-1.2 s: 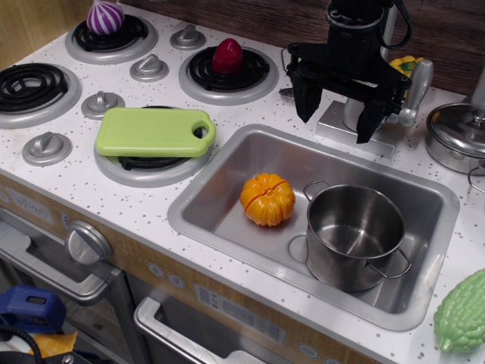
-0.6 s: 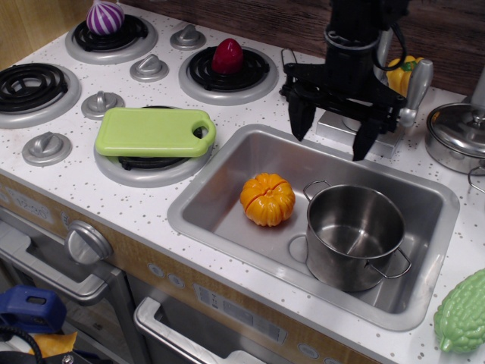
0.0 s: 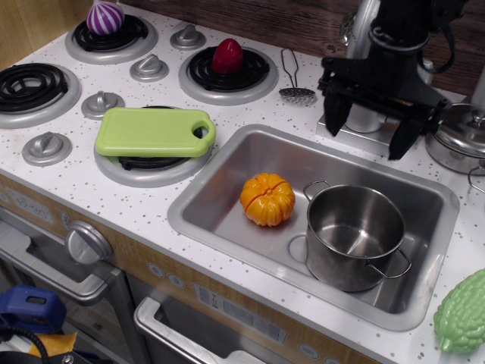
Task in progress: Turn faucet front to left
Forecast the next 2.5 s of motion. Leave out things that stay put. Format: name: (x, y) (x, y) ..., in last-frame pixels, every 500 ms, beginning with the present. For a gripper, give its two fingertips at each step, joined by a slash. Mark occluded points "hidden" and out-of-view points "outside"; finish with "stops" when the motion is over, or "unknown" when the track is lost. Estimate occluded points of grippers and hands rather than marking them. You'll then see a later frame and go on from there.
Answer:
silver faucet spout: (369, 33) (369, 33) (362, 29) (348, 20) (345, 15) (345, 15)
black robot gripper: (333, 136)/(392, 159) (367, 106)/(425, 130) (359, 88)/(412, 116) (319, 70)/(365, 98) (302, 57)/(343, 85) (297, 46)/(335, 74)

